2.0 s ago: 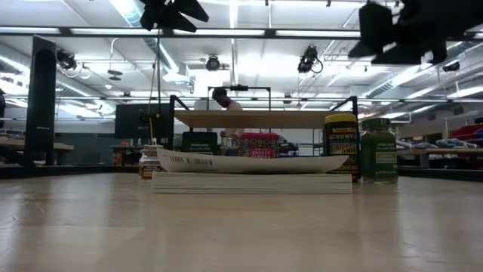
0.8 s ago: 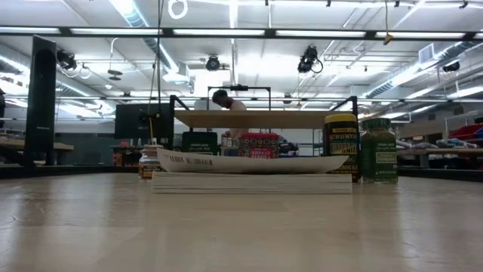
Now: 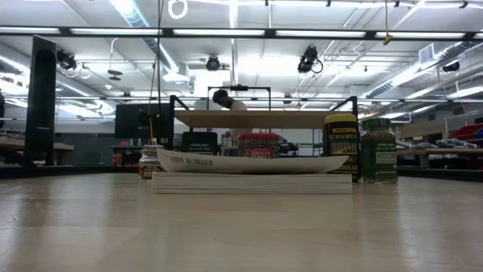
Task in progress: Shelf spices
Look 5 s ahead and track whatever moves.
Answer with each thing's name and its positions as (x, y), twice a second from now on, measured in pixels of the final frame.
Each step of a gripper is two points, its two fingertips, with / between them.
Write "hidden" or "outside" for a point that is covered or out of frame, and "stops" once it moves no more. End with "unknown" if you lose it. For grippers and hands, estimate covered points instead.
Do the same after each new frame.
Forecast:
small clear spice jar: (152, 163) (152, 163) (152, 163) (152, 163) (152, 163) (153, 163) (154, 163) (174, 134) (199, 97) (208, 93) (214, 101)
robot's left gripper: outside outside (168, 70)/(169, 60) (172, 109)/(174, 101) (147, 138)/(150, 134) (153, 160)/(156, 161) (155, 168)/(157, 169) (173, 106)/(175, 105) (207, 92)/(210, 92) (209, 98)/(212, 98) (214, 110)/(219, 110)
robot's right gripper: outside outside outside/(359, 17) outside/(353, 17) outside/(348, 18) outside/(348, 17) outside/(348, 16) outside/(348, 16) outside/(348, 10) stops

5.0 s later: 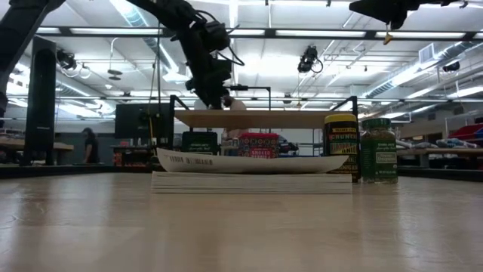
small clear spice jar: (214, 101) (208, 106) (202, 107) stops
robot's left gripper: (214, 110)/(219, 110) (208, 113)/(214, 113) (202, 116)/(207, 116) (198, 116)/(208, 116) (201, 91)/(210, 89) (200, 94)/(208, 92) (201, 102)/(209, 102) (203, 105)/(207, 105) (203, 105)/(205, 106) (203, 104)/(204, 106) (208, 95)/(211, 96)

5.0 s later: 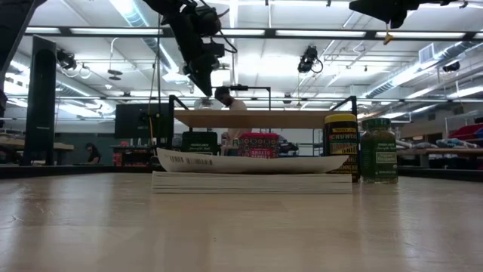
robot's left gripper: (208, 95)/(211, 96) (215, 92)/(219, 92) (220, 91)/(220, 91) (206, 98)/(206, 98) (201, 99)/(201, 99) (195, 102)/(195, 102) (212, 101)/(212, 101) (209, 115)/(209, 115) (201, 116)/(201, 116) (203, 107)/(203, 107) outside

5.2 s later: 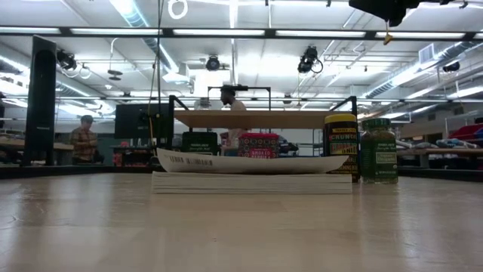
robot's left gripper: outside (188, 36)/(188, 36) (198, 57)/(198, 57) (207, 49)/(207, 49) outside (134, 35)/(134, 35) (144, 69)/(144, 65) (148, 76)/(151, 68) (148, 82)/(151, 74) (169, 107)/(173, 103) (199, 119)/(203, 117)
robot's right gripper: outside/(348, 3) outside outside/(341, 5) outside outside outside outside outside outside outside outside

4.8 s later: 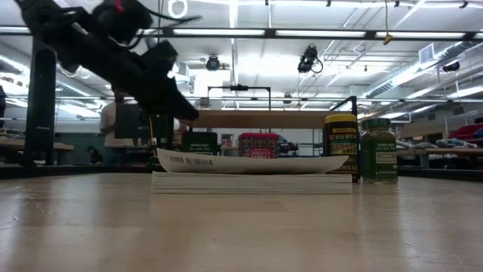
dark green spice tin: (199, 156) (199, 156) (199, 156) (199, 156) (201, 153) (211, 139) (228, 82) (233, 78) (240, 92) (232, 99) (228, 105)
robot's left gripper: (194, 117)/(197, 115) (194, 127)/(196, 125) (196, 125)/(197, 121) (191, 133)/(190, 130) (195, 143)/(195, 141) (195, 141)/(196, 140) (223, 69)/(223, 68) (225, 70)/(227, 69) (236, 87)/(238, 87) (226, 95)/(228, 95) (225, 97)/(226, 97)

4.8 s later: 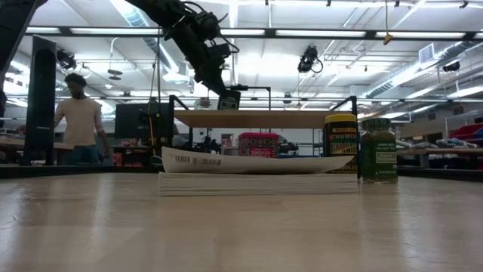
robot's left gripper: (225, 97)/(226, 97) (223, 99)/(226, 98) (228, 95)/(232, 94) (233, 91)/(236, 90) (233, 92)/(236, 91) (232, 93)/(235, 93) (243, 80)/(246, 80) (239, 78)/(239, 78) (226, 91)/(226, 91) (221, 95)/(221, 95) (219, 95)/(219, 95)

